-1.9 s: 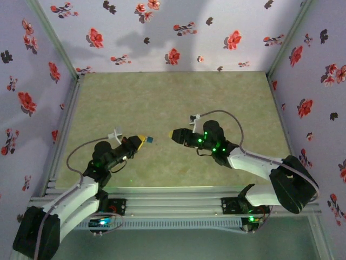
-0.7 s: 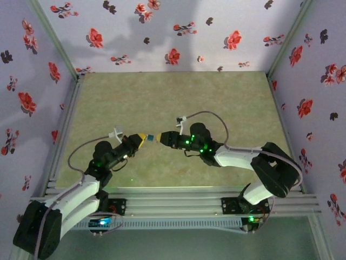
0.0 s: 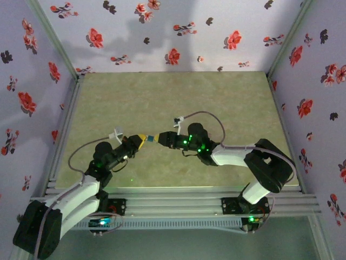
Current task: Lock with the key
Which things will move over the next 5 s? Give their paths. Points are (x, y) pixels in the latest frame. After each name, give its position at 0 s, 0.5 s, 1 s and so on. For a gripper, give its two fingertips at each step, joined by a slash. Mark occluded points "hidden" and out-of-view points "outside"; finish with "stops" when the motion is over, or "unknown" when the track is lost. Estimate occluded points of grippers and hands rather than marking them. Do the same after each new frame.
blue padlock: (149, 138) (149, 138) (149, 138) (149, 138) (150, 138) (151, 138) (151, 138) (151, 139) (150, 139) (153, 141) (155, 144)
small silver key: (154, 139) (154, 139) (154, 139) (154, 139) (155, 139) (157, 139) (163, 137) (170, 133) (177, 129) (183, 128) (187, 128)
robot's left gripper: (145, 136)/(145, 136) (145, 136)/(145, 136) (145, 136)/(145, 136) (145, 136)/(145, 136) (145, 135)/(145, 135) (147, 136)/(147, 136) (144, 134)/(144, 134) (144, 136)/(144, 136) (146, 137)/(146, 137) (149, 137)/(150, 137) (151, 141)/(151, 141)
robot's right gripper: (155, 138)/(158, 138) (155, 139)/(156, 140) (155, 139)/(156, 140) (155, 139)/(155, 139) (157, 139)/(157, 139) (159, 139)/(159, 139) (163, 137)/(163, 137) (173, 133)/(173, 133) (180, 128)/(180, 128) (188, 126)/(188, 126) (189, 128)/(189, 128)

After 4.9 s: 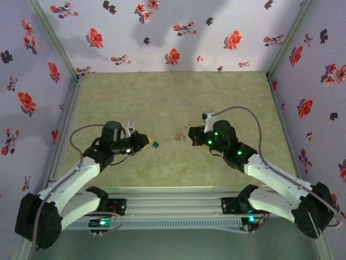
small silver key: (186, 128) (189, 129) (189, 129) (189, 129) (189, 129) (188, 130) (187, 130) (186, 132) (183, 135) (176, 140) (168, 144)
robot's left gripper: (151, 140)/(151, 140) (153, 141)/(153, 140) (157, 142)/(158, 142) (160, 138)/(160, 138) (159, 138)/(160, 138) (158, 138)/(158, 138) (156, 139)/(158, 139) (153, 138)/(158, 137) (145, 126)/(154, 124) (129, 123)/(146, 121) (110, 120)/(129, 118)
robot's right gripper: (189, 128)/(189, 128) (191, 129)/(191, 129) (192, 130)/(192, 130) (192, 130)/(192, 130) (192, 130)/(192, 130) (191, 131)/(191, 131) (190, 131)/(190, 131) (189, 132)/(189, 132) (187, 136)/(187, 136) (178, 142)/(178, 142) (170, 145)/(170, 145)

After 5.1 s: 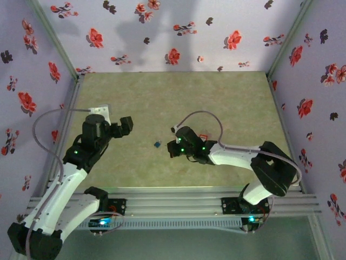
robot's left gripper: (108, 120)/(128, 117) (104, 119)/(125, 116) (104, 119)/(125, 116) (104, 119)/(125, 116) (104, 119)/(125, 116) (104, 119)/(124, 116) (103, 119)/(124, 116) (102, 120)/(123, 116) (103, 128)/(123, 124) (94, 131)/(115, 127) (91, 126)/(111, 122)
robot's right gripper: (169, 146)/(169, 146) (167, 147)/(167, 147) (164, 144)/(164, 144) (164, 145)/(164, 145) (163, 144)/(163, 144) (162, 143)/(165, 144) (158, 141)/(170, 140) (162, 126)/(181, 121) (202, 117)/(224, 116) (230, 123)/(251, 125) (232, 120)/(252, 123)

